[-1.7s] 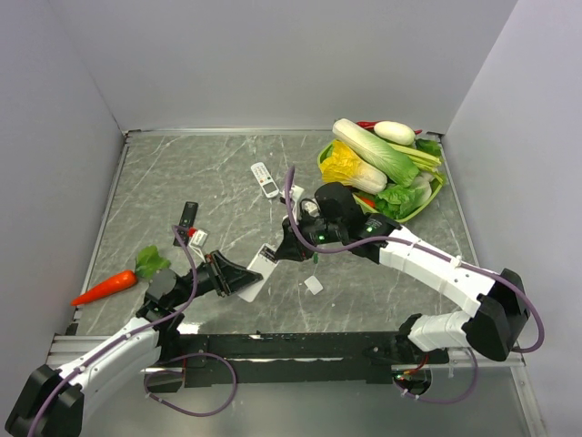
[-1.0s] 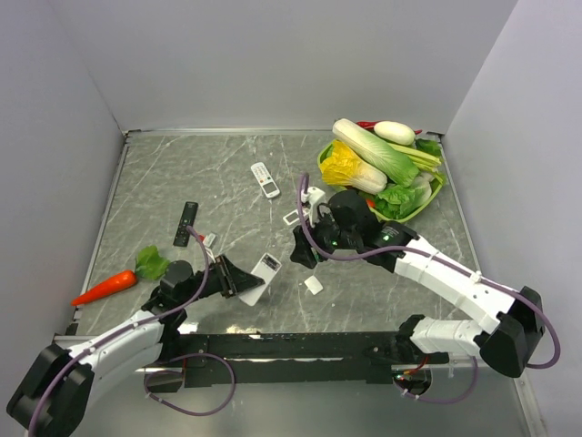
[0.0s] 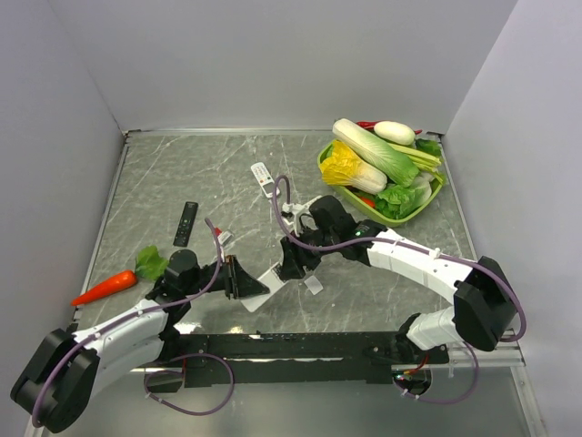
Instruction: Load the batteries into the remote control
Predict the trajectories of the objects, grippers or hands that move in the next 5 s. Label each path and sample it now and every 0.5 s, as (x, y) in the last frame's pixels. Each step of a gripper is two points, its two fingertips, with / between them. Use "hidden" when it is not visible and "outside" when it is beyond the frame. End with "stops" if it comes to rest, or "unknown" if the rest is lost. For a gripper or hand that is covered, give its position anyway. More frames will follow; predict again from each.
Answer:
robot's left gripper: (267, 288)/(268, 289) (266, 291)/(268, 292) (239, 257)/(260, 256) (219, 248)/(245, 247) (205, 238)/(234, 240) (192, 231)/(223, 234) (191, 231)/(223, 234) (192, 231)/(223, 234) (191, 230)/(222, 234) (189, 230)/(221, 233) (186, 230)/(218, 231)
robot's right gripper: (279, 276)/(288, 266) (282, 276)/(282, 276) (284, 275)/(285, 275) (280, 284)/(282, 284) (284, 292)/(301, 290) (302, 285)/(323, 280) (300, 292)/(320, 288) (299, 291)/(316, 283) (301, 261)/(315, 237) (313, 286)/(317, 261) (318, 296)/(318, 269)

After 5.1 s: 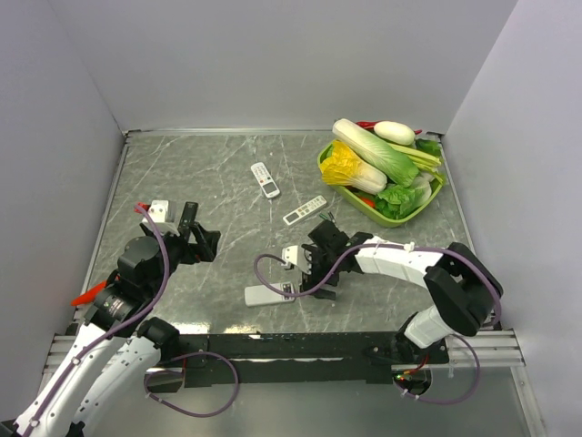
robot's left gripper: (186, 230)/(218, 231) (185, 230)/(217, 231) (184, 230)/(217, 231) (184, 230)/(216, 231) (203, 254)/(230, 246) (220, 287)/(243, 276) (234, 294)/(250, 286) (239, 293)/(251, 287) stops
robot's right gripper: (317, 297)/(317, 270) (313, 294)/(312, 270) (310, 291)/(309, 274) (310, 292)/(309, 277) (305, 298)/(302, 282) (295, 293)/(292, 277) (295, 298)/(292, 282) stops

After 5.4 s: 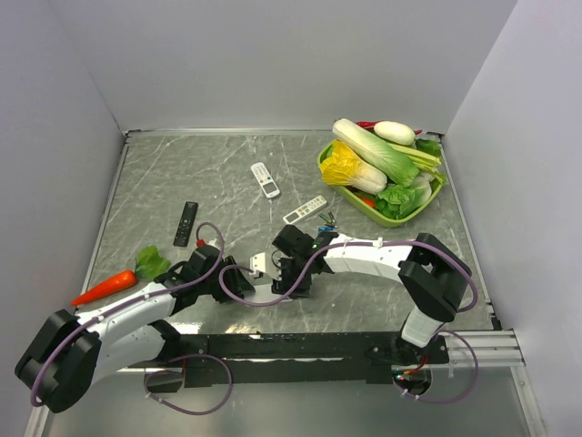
robot's left gripper: (243, 293)/(253, 288) (243, 294)/(253, 289) (244, 294)/(253, 290) (244, 294)/(252, 290) (243, 295)/(253, 290) (239, 296)/(255, 287) (234, 297)/(260, 289) (239, 296)/(267, 294) stops
robot's right gripper: (292, 297)/(291, 282) (291, 299)/(290, 282) (293, 301)/(291, 283) (292, 303)/(291, 285) (291, 306)/(292, 284) (283, 291)/(290, 270) (285, 286)/(301, 281) (287, 289)/(299, 289) (289, 289)/(300, 290) (290, 290)/(302, 291) (293, 292)/(302, 292)

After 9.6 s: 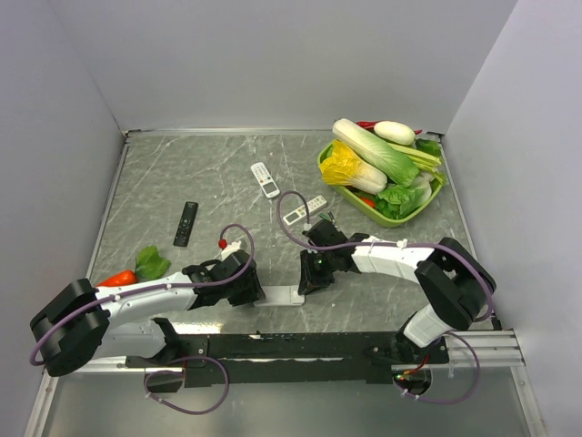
white rectangular remote control: (279, 295) (279, 295) (279, 296) (278, 296) (275, 296) (271, 294) (271, 295) (271, 295) (271, 295) (282, 281) (329, 255)
small white battery cover: (297, 295) (297, 295) (297, 296) (296, 297) (292, 298) (289, 297) (288, 298) (288, 298) (288, 298) (296, 289) (335, 269)
robot's left gripper: (253, 298)/(264, 296) (253, 298)/(265, 295) (253, 298)/(265, 295) (253, 298)/(265, 295) (250, 298)/(265, 294) (221, 265)/(249, 253) (148, 236)/(175, 219) (126, 244)/(154, 229) stops
robot's right gripper: (300, 293)/(303, 293) (301, 293)/(304, 293) (301, 295)/(304, 295) (300, 296)/(301, 296) (297, 296)/(299, 296) (285, 282)/(306, 268) (270, 299)/(283, 272) (268, 311)/(277, 283) (268, 305)/(273, 288) (273, 294)/(282, 278) (319, 252)/(336, 247)

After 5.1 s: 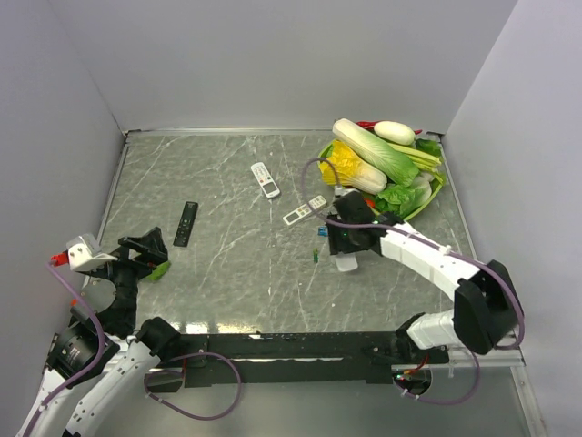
white rectangular remote control: (343, 249) (379, 255) (381, 258) (376, 261) stops
small white battery cover: (346, 264) (377, 270) (379, 273) stops
slim black remote control: (185, 224) (185, 224) (185, 224) (185, 224) (185, 224) hidden (185, 224) (185, 224) (212, 237) (249, 256) (286, 275)
robot's left gripper: (126, 243)/(156, 227) (126, 243)/(156, 227) (127, 244)/(156, 227) (130, 243)/(160, 226) (141, 241)/(173, 226) (197, 226)/(230, 220) (179, 209)/(208, 199) (172, 224)/(195, 215) (199, 223)/(213, 221) (244, 250)/(255, 249) (269, 250)/(276, 249)
robot's right gripper: (332, 249)/(350, 246) (373, 253)/(391, 258) (370, 258)/(387, 264) (365, 250)/(392, 258) (387, 216)/(416, 223) (400, 228)/(433, 228) (393, 237)/(426, 234) (391, 236)/(424, 232) (389, 237)/(422, 232) (363, 242)/(389, 233) (322, 252)/(337, 246)

